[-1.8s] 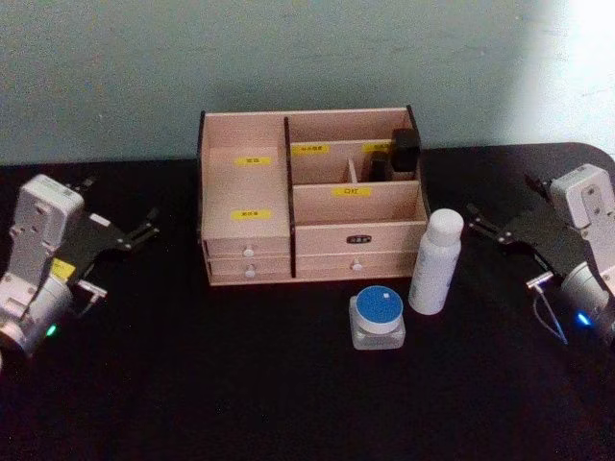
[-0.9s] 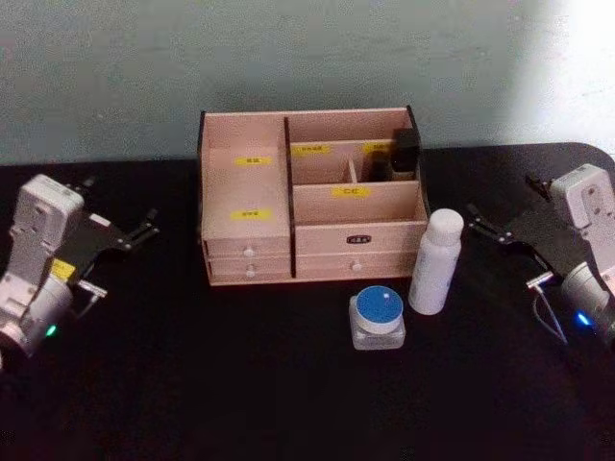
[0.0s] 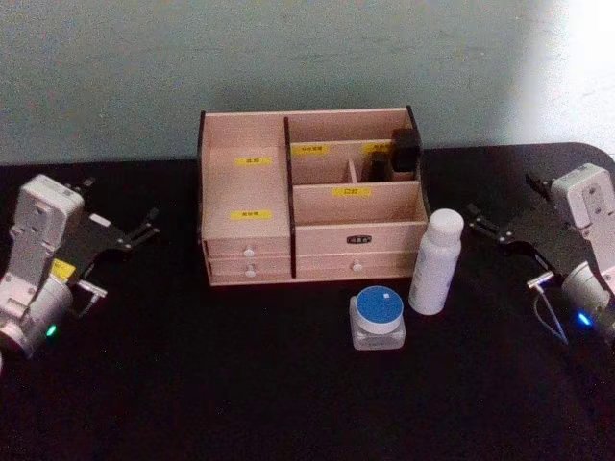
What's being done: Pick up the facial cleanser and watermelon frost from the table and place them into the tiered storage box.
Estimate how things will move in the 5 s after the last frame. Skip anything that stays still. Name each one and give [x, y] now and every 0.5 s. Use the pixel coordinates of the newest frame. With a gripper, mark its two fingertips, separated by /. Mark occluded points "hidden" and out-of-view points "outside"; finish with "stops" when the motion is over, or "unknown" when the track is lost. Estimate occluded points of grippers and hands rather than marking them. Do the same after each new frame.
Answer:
white bottle: [435, 262] [435, 262] [435, 262] [435, 262] [435, 262] [435, 262] [435, 262] [435, 262] [438, 261] [439, 260] [441, 246]
robot's right gripper: [474, 206]/[530, 175] [478, 224]/[533, 193] [481, 268]/[534, 232] [450, 299]/[497, 262] [429, 287]/[476, 253] [420, 263]/[468, 233] [413, 258]/[461, 229] [412, 256]/[460, 227] [416, 253]/[454, 230] [421, 250]/[449, 233] [422, 240]/[450, 221]

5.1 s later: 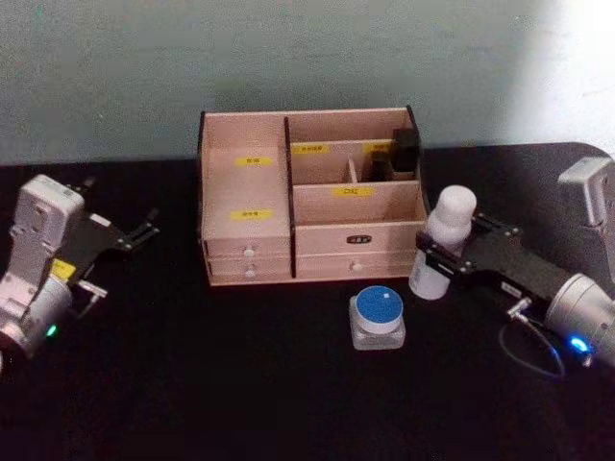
white bottle: [442, 243] [432, 191] [395, 150] [367, 127] [351, 117] [340, 118] [335, 132] [335, 146] [334, 154] [331, 156] [330, 157]
robot's right gripper: [423, 232]/[452, 212] [411, 180]/[440, 159] [373, 139]/[402, 120] [346, 116]/[374, 98] [331, 105]/[359, 89] [320, 109]/[348, 93] [317, 122]/[344, 107] [317, 136]/[343, 121] [317, 144]/[343, 129] [317, 146]/[344, 130] [310, 151]/[353, 125]

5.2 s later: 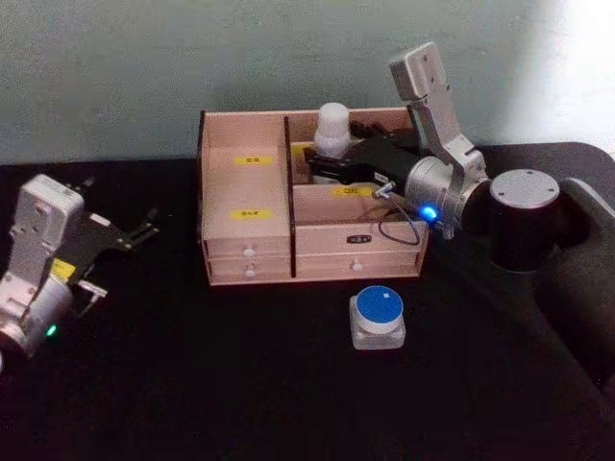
robot's right gripper: [309, 151]/[353, 125] [317, 144]/[363, 117] [345, 180]/[390, 148] [364, 255]/[404, 217] [368, 291]/[403, 247] [369, 303]/[402, 258] [366, 306]/[398, 261] [365, 313]/[397, 268] [367, 316]/[399, 270] [367, 320]/[399, 275] [366, 322]/[398, 277]

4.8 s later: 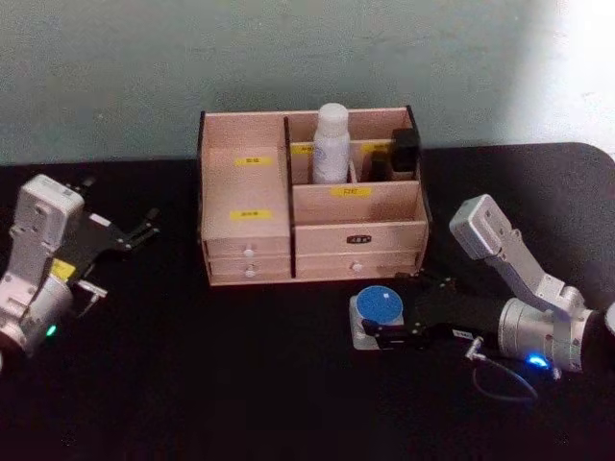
clear jar with blue lid: [378, 319] [378, 318] [379, 312] [379, 307] [360, 261] [333, 216] [294, 180] [265, 162] [255, 163] [254, 171] [254, 171]
robot's right gripper: [367, 323]/[398, 277] [366, 322]/[398, 277] [370, 315]/[393, 283] [370, 309]/[393, 277] [362, 269]/[386, 235] [324, 211]/[350, 177] [283, 178]/[310, 146] [250, 156]/[277, 126] [242, 159]/[270, 133] [242, 165]/[269, 141] [243, 165]/[270, 141]

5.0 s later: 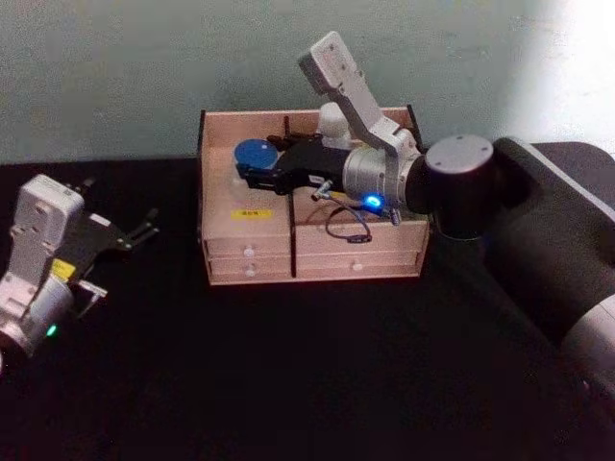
robot's right gripper: [243, 165]/[270, 141] [238, 171]/[276, 136] [240, 162]/[280, 128] [265, 109]/[311, 79] [347, 63]/[400, 44] [433, 81]/[491, 73] [445, 127]/[502, 120] [442, 145]/[497, 137] stops

